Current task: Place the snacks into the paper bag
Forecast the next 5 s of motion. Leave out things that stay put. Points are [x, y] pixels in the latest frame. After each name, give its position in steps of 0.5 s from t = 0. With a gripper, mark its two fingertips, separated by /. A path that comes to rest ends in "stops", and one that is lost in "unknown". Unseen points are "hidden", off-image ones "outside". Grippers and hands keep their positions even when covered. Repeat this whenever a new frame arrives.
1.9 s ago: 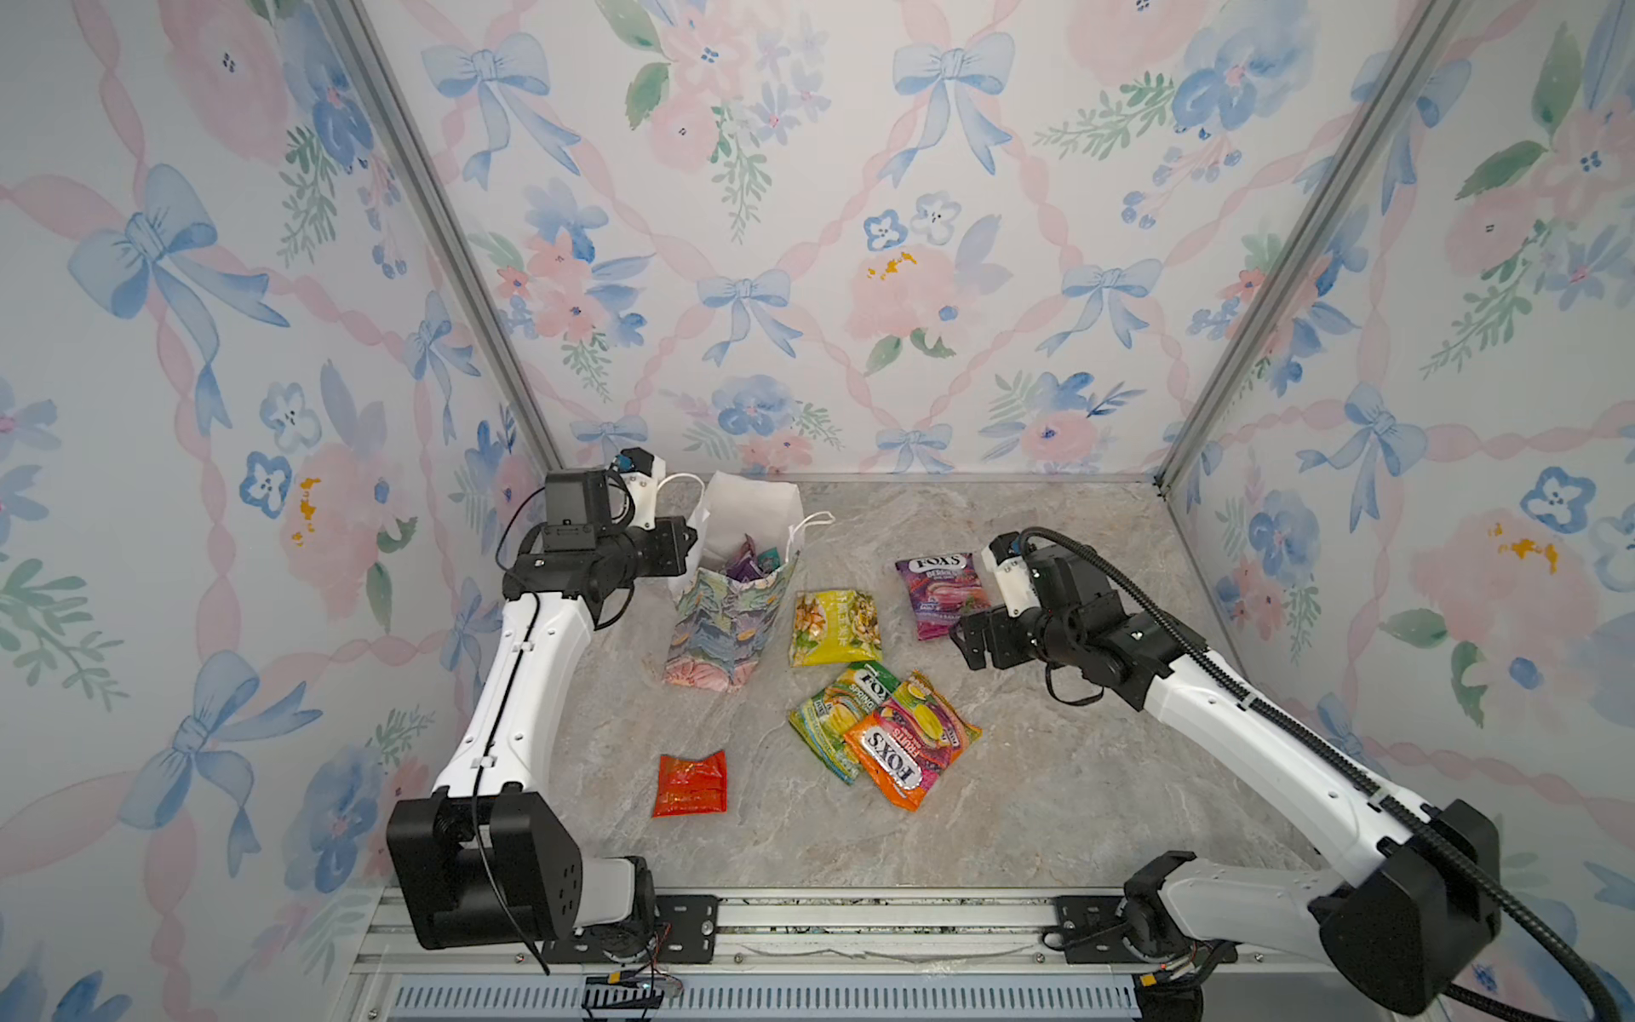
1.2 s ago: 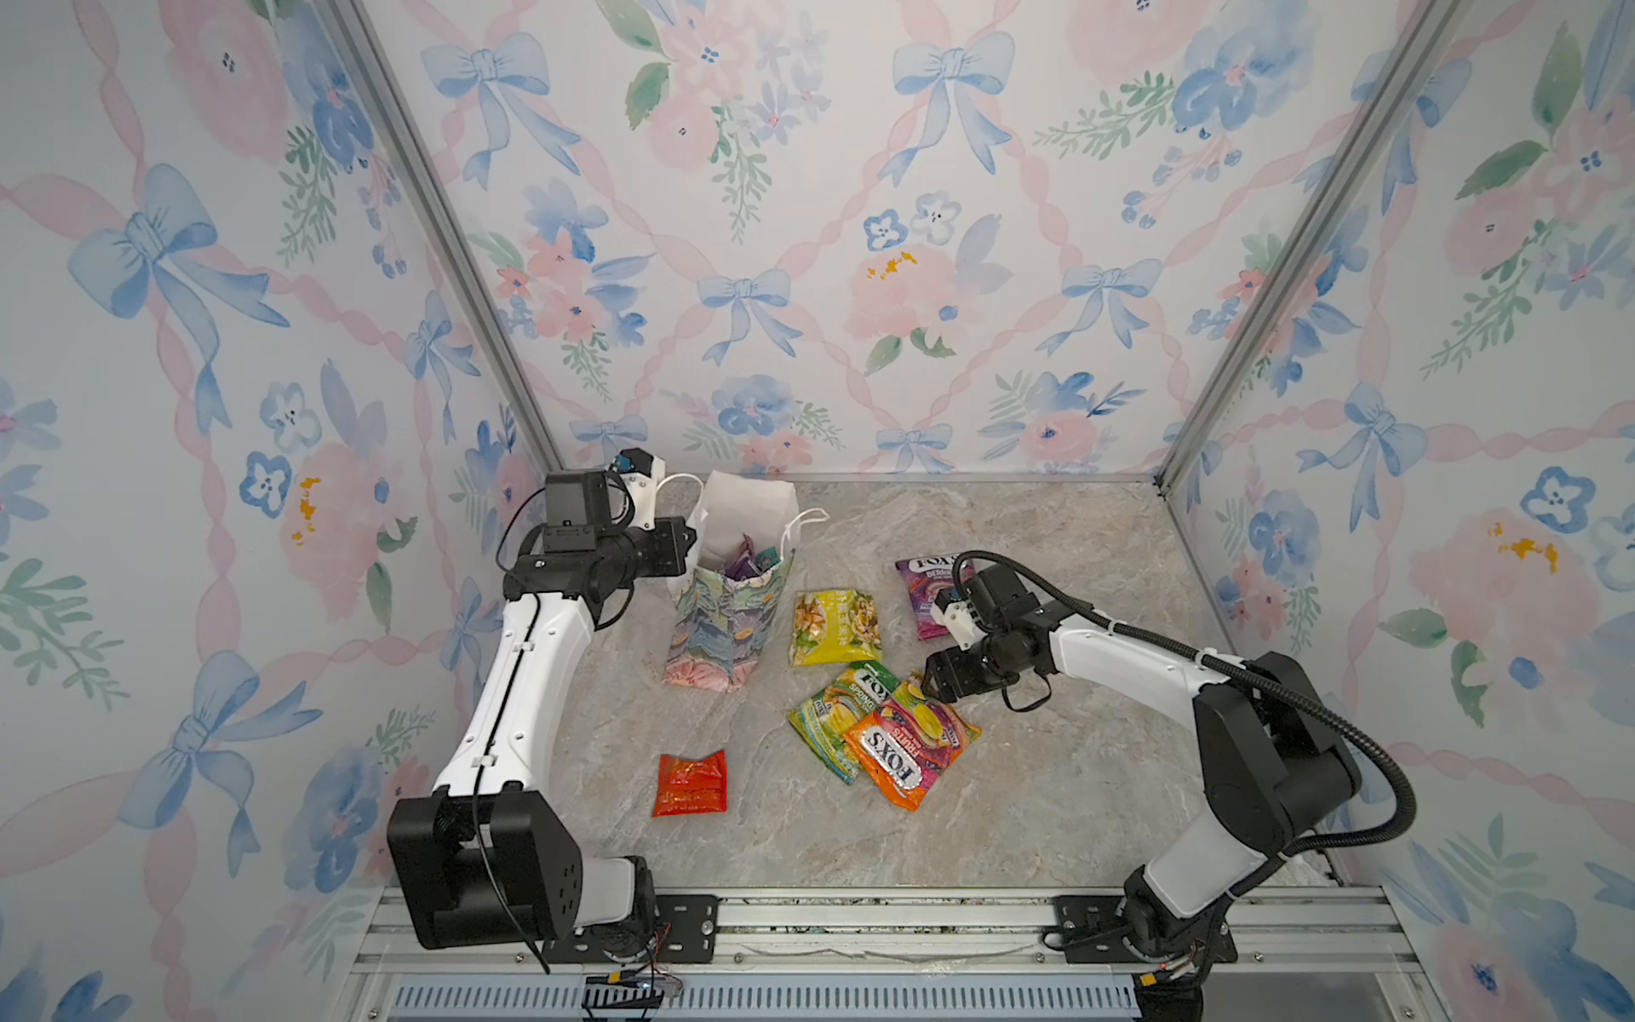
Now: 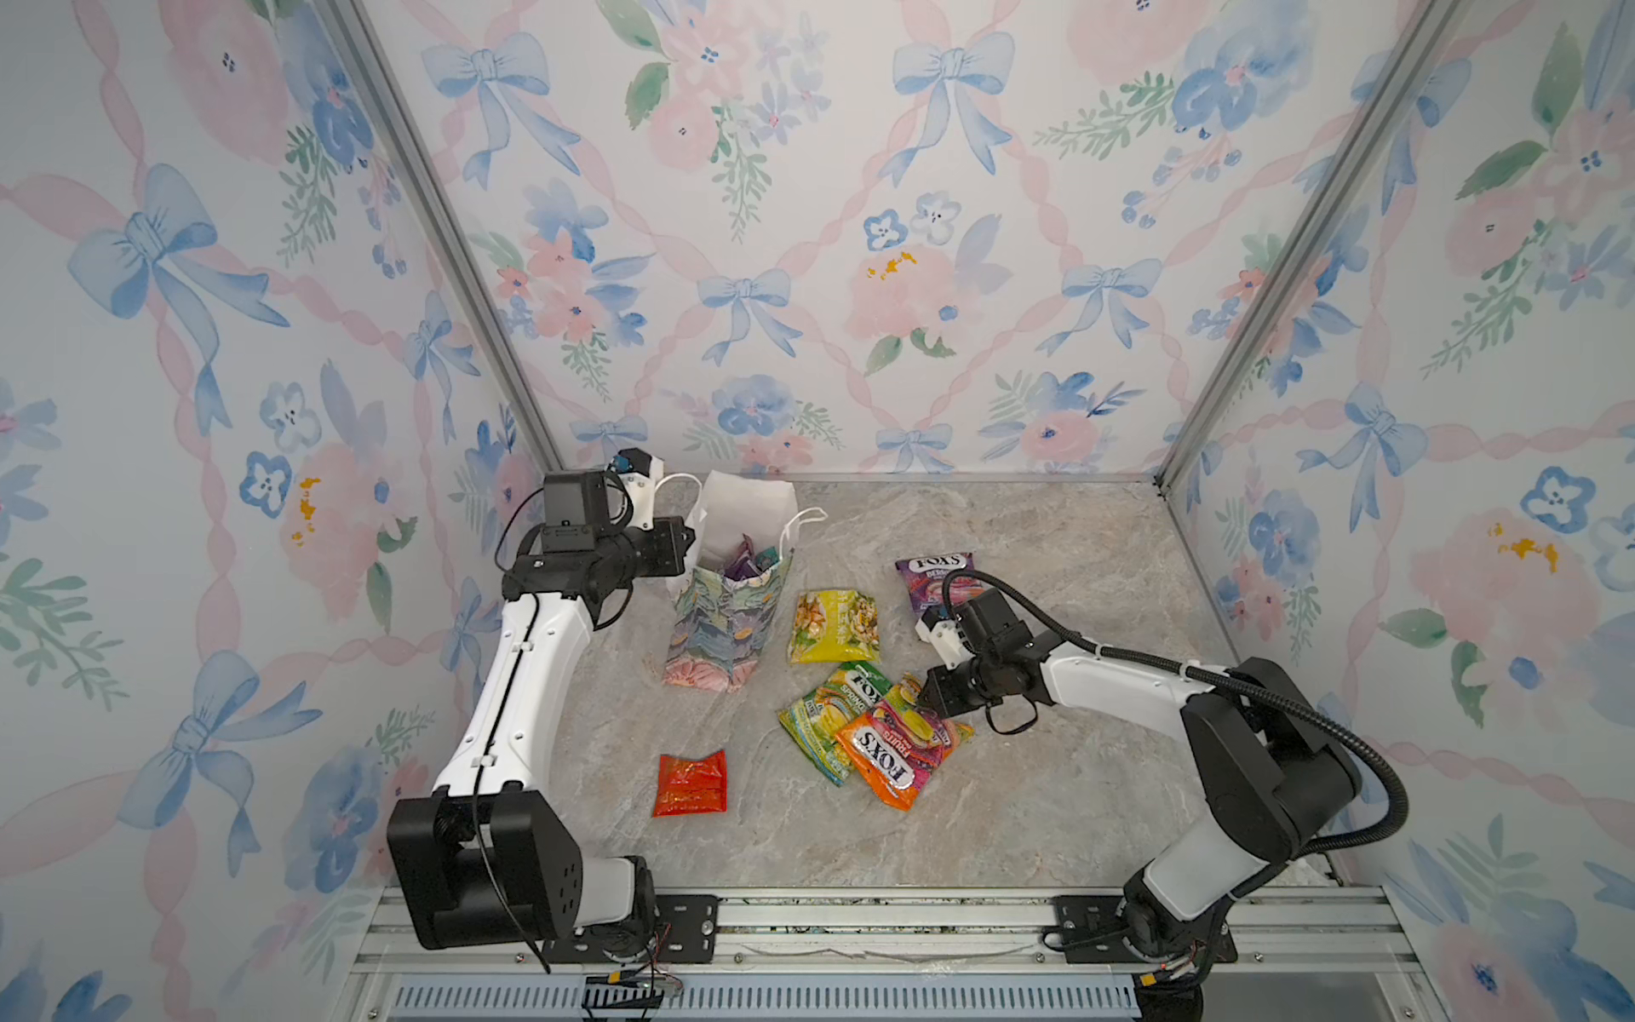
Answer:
orange Fox's candy packet: [902, 744] [912, 728] [920, 690] [883, 626] [831, 562] [766, 500] [748, 472] [742, 471] [745, 495] [741, 531] [732, 547]
robot's right gripper: [920, 702]/[924, 701] [928, 679]/[929, 679] [923, 652]/[925, 651] [913, 589]/[914, 588] [864, 523]/[866, 522] [788, 453]/[789, 451] [776, 418]/[778, 417] [760, 422]/[762, 422] [767, 442]/[769, 441] [755, 488]/[756, 487] [745, 500]/[746, 499]

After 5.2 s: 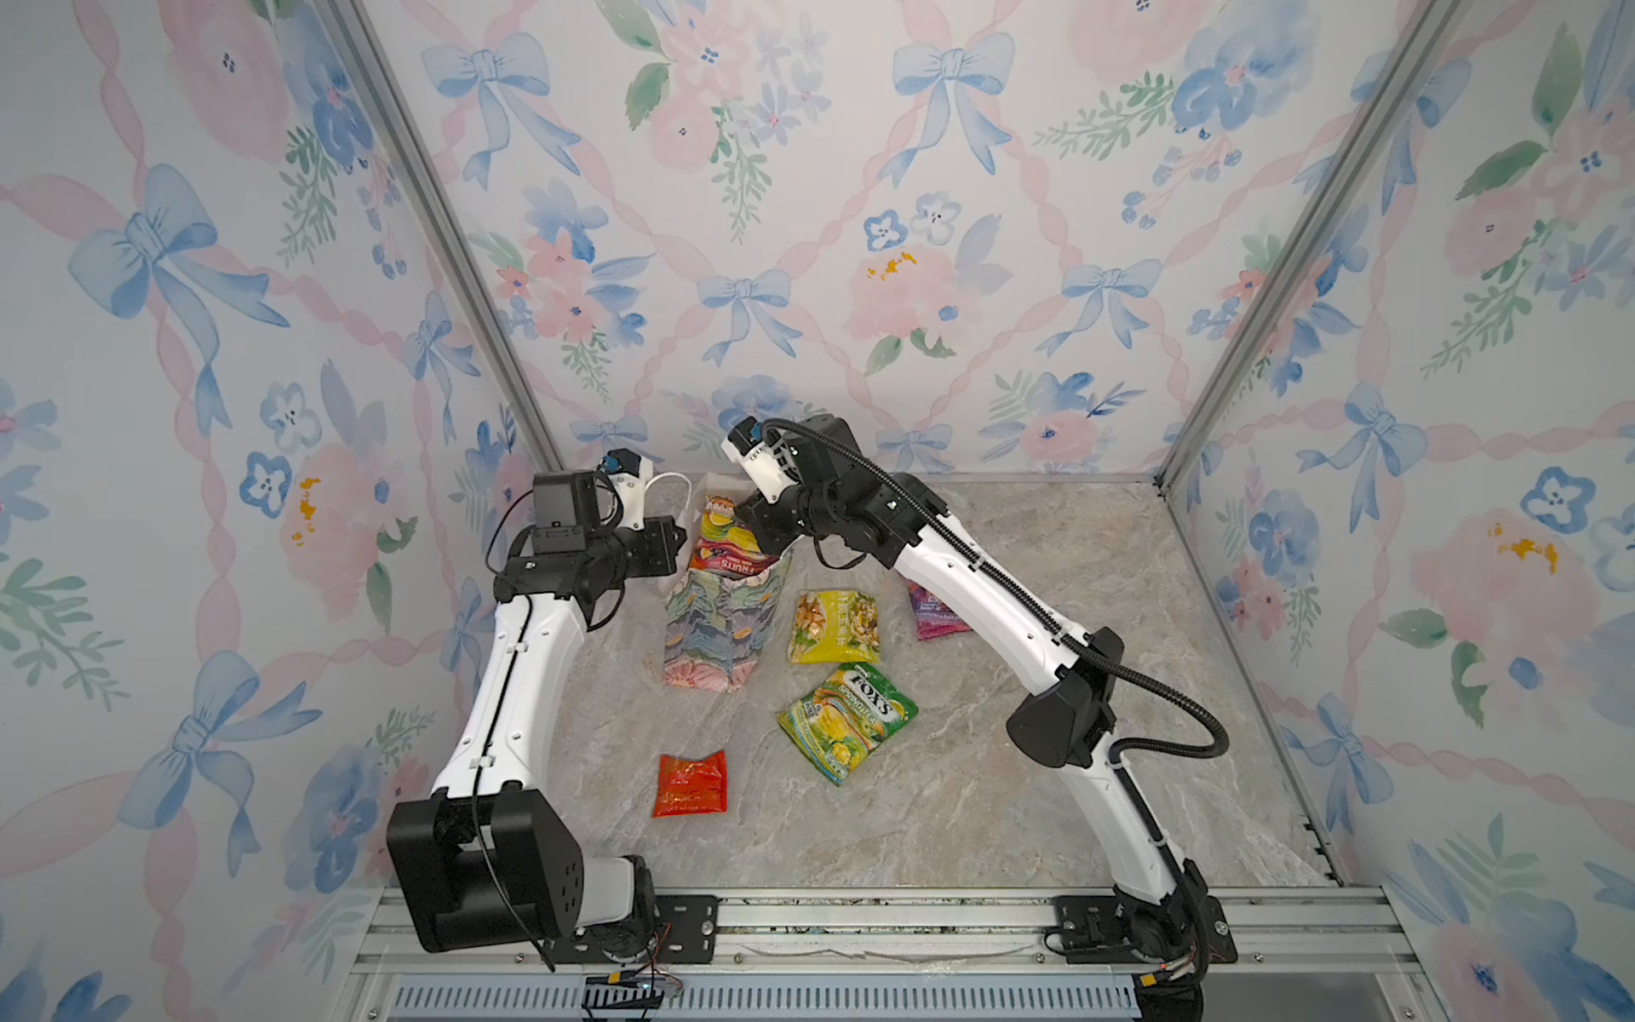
green Fox's candy packet: [848, 721] [848, 721] [848, 721] [848, 721] [848, 721] [848, 721] [847, 719] [842, 712] [850, 689] [868, 637] [863, 549]
robot's right gripper: [735, 511]/[739, 508] [730, 479]/[783, 445] [836, 511]/[895, 476] [917, 606]/[975, 594] [882, 682]/[922, 670] [857, 703]/[896, 684] [856, 704]/[877, 691] [862, 693]/[863, 692] [863, 669]/[864, 668] [883, 638]/[884, 637] [900, 537]/[901, 536]

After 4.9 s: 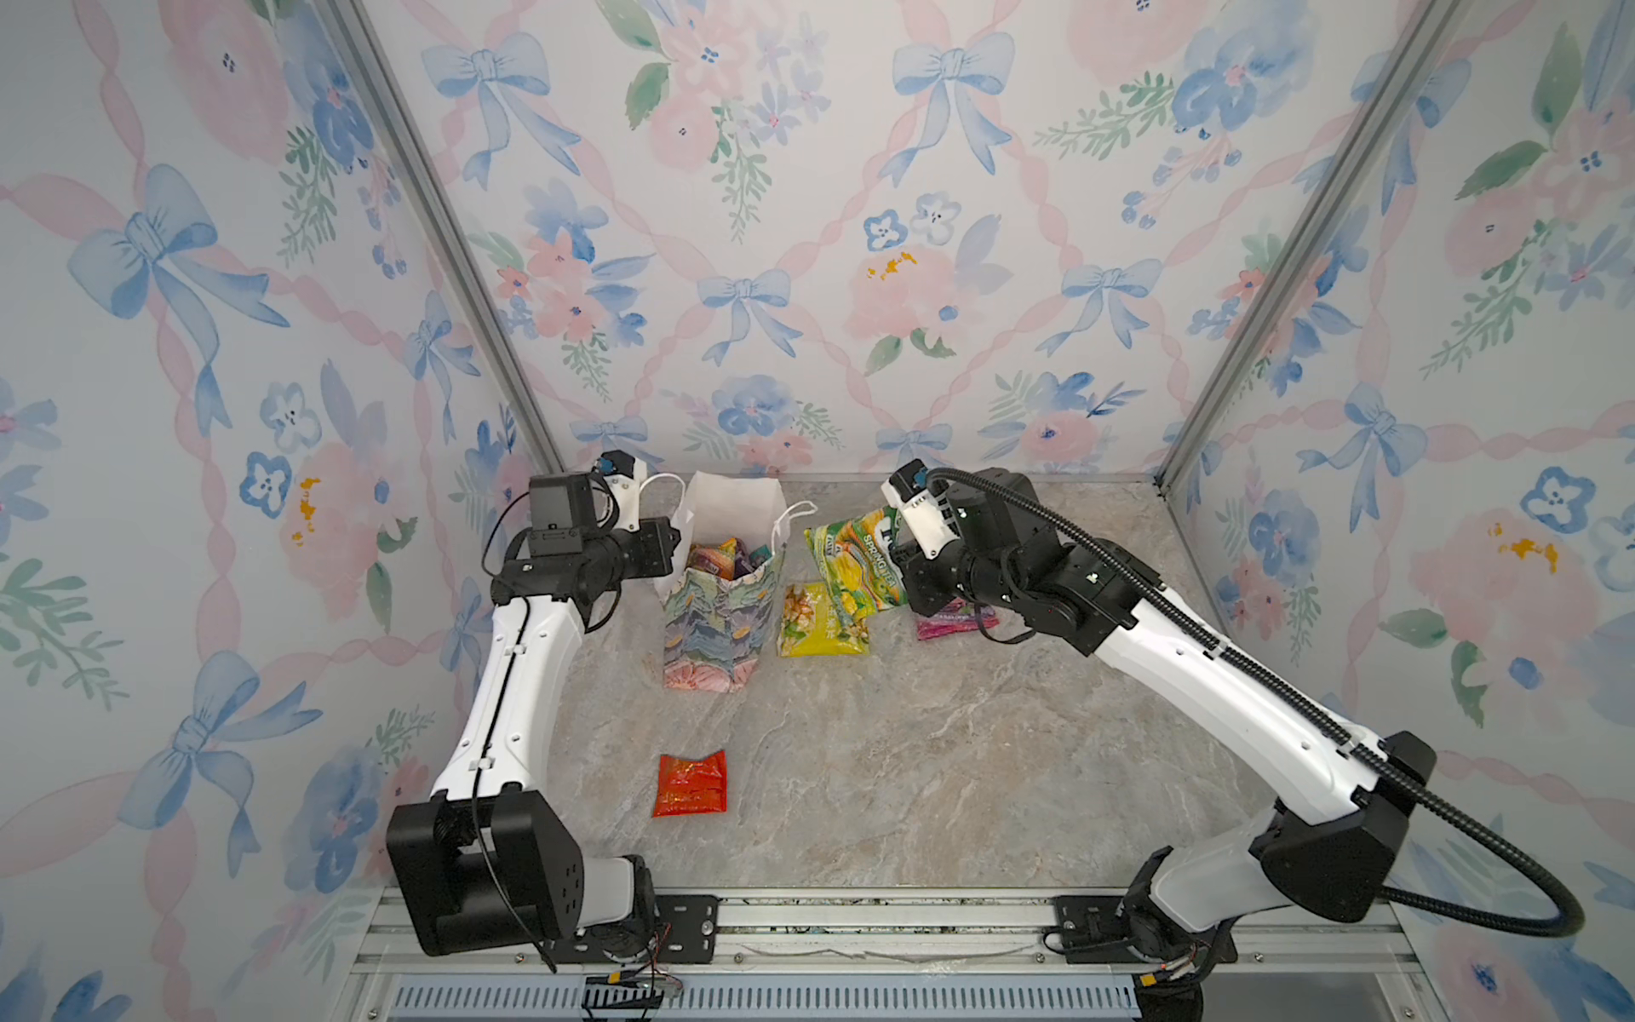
green Fox's candy packet: [863, 562] [863, 462] [805, 414] [758, 470] [741, 518] [732, 537] [730, 561] stops
robot's right gripper: [895, 553]/[897, 552] [904, 452]/[906, 451] [847, 397]/[849, 396] [779, 452]/[781, 451] [766, 499]/[767, 498] [753, 513]/[754, 512] [724, 529]/[743, 498] [711, 496]/[762, 444] [830, 478]/[887, 451] [884, 569]/[923, 567] [855, 600]/[891, 601]

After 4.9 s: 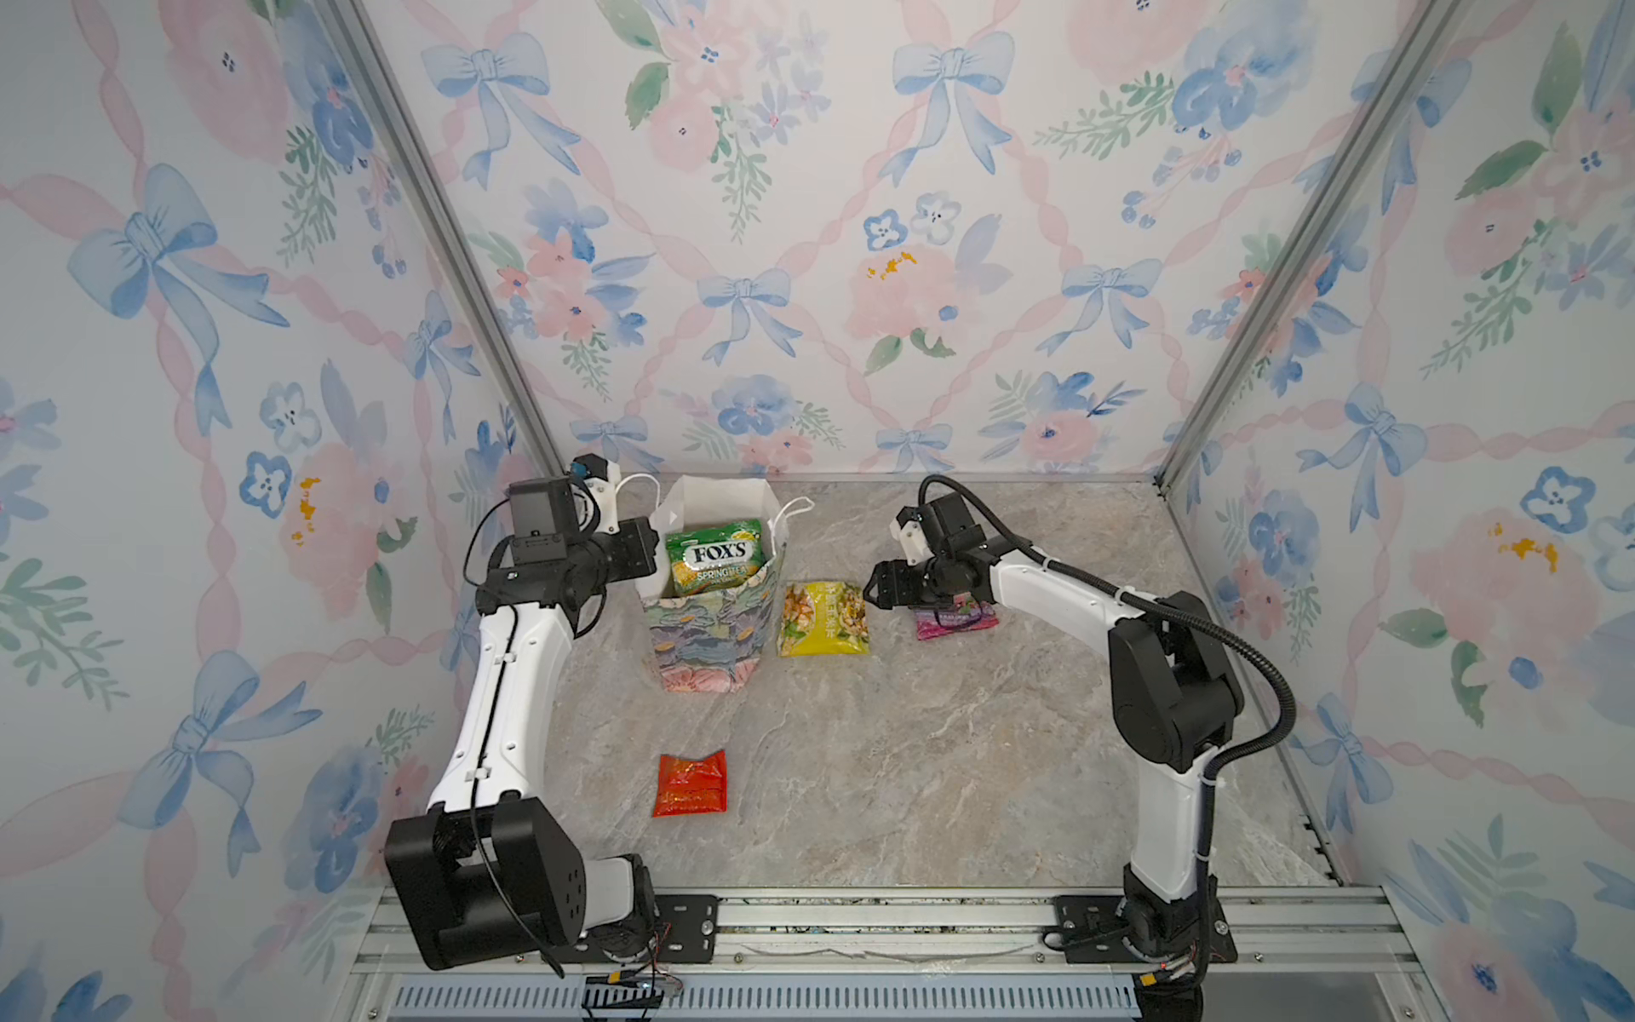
yellow snack packet: [823, 618] [823, 618] [823, 618] [828, 613] [846, 549] [848, 447] [769, 435] [733, 508] [717, 545] [710, 570] [708, 581]
robot's right gripper: [864, 596]/[901, 596] [833, 608]/[870, 609] [836, 609]/[852, 610] [844, 603]/[846, 603] [863, 540]/[864, 540] [879, 443]/[880, 442] [807, 420]/[808, 419] [757, 498]/[758, 497] [746, 523]/[746, 522] [736, 552]/[736, 550] [700, 580]/[726, 527]

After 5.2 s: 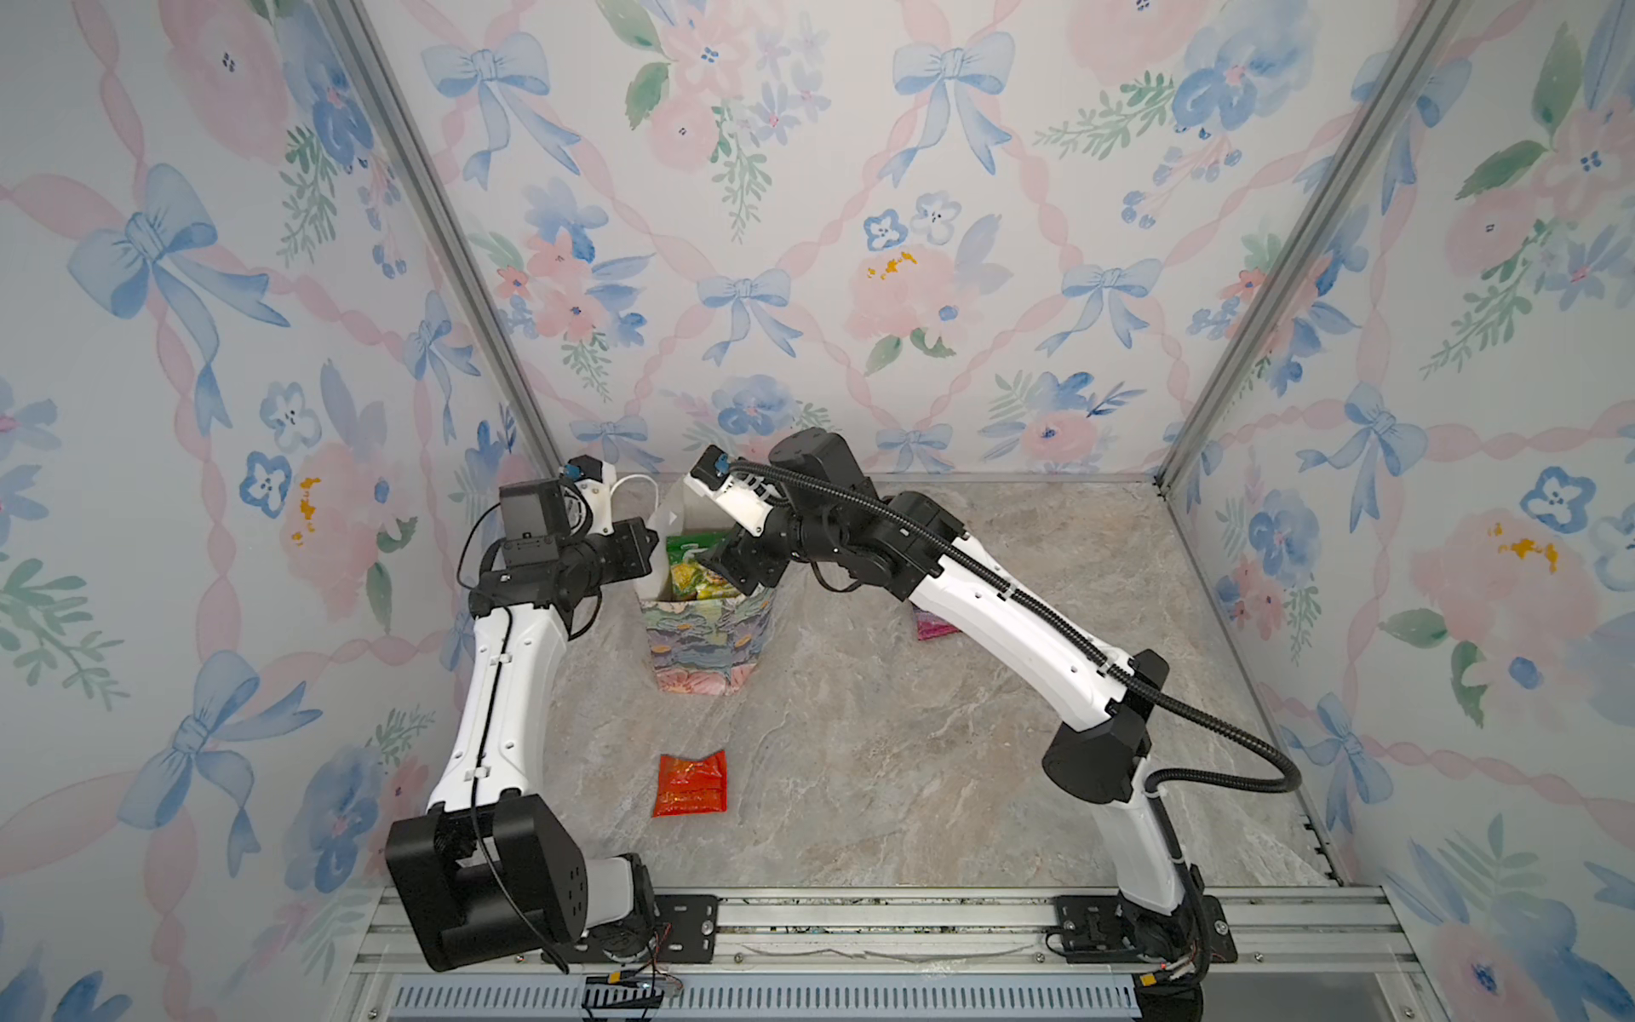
purple Fox's candy packet: [945, 593] [945, 593] [945, 593] [945, 593] [945, 593] [943, 591] [937, 587] [931, 583] [881, 512] [813, 435] [752, 452]
robot's right gripper: [702, 555]/[736, 502] [845, 481]/[900, 463] [965, 533]/[1016, 544] [969, 554]/[1016, 568] [960, 571]/[1003, 585] [952, 583]/[990, 596] [957, 589]/[969, 593] [952, 574]/[954, 574] [897, 502]/[899, 502] [852, 409]/[853, 408] [761, 457]/[762, 456]

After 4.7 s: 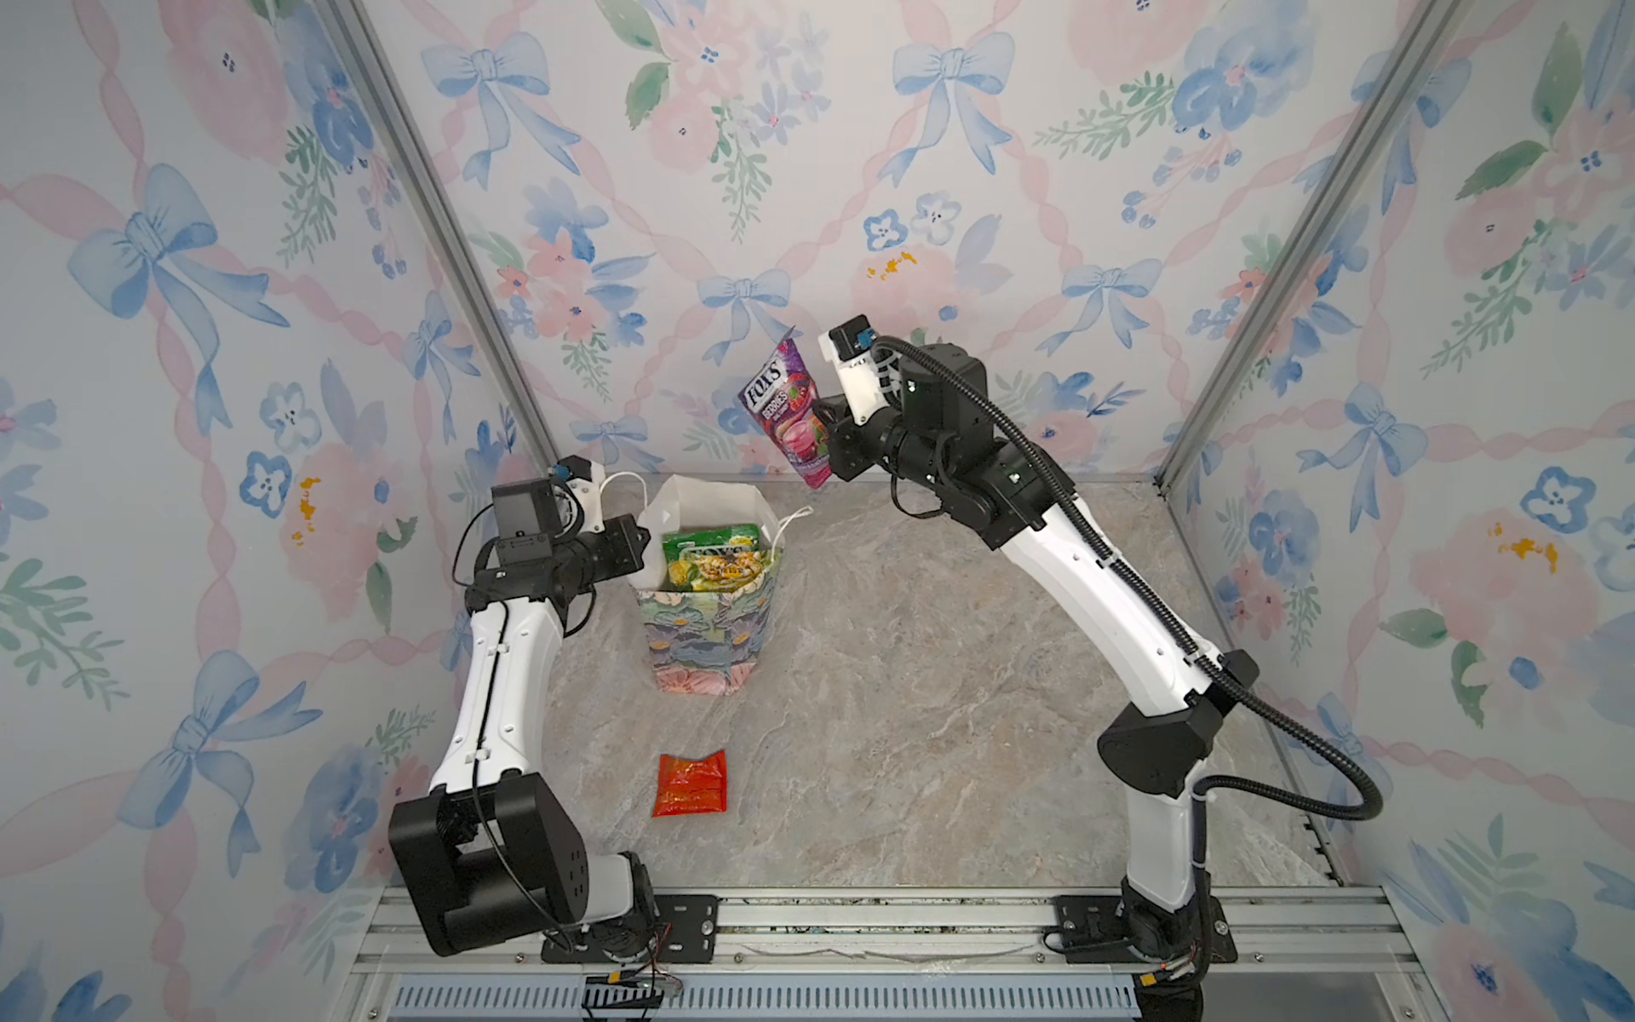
purple Fox's candy packet: [789, 411] [733, 473] [723, 488] [711, 526] [703, 539] [698, 541] [707, 549] stops
robot's right gripper: [815, 406]/[817, 405] [747, 475]/[749, 474] [741, 486]/[742, 484] [725, 513]/[748, 474] [728, 510]/[735, 499] [714, 492]/[715, 490] [710, 444]/[711, 442] [706, 511]/[734, 472] [769, 514]/[790, 474] [747, 561]/[759, 518] [731, 547]/[739, 520]

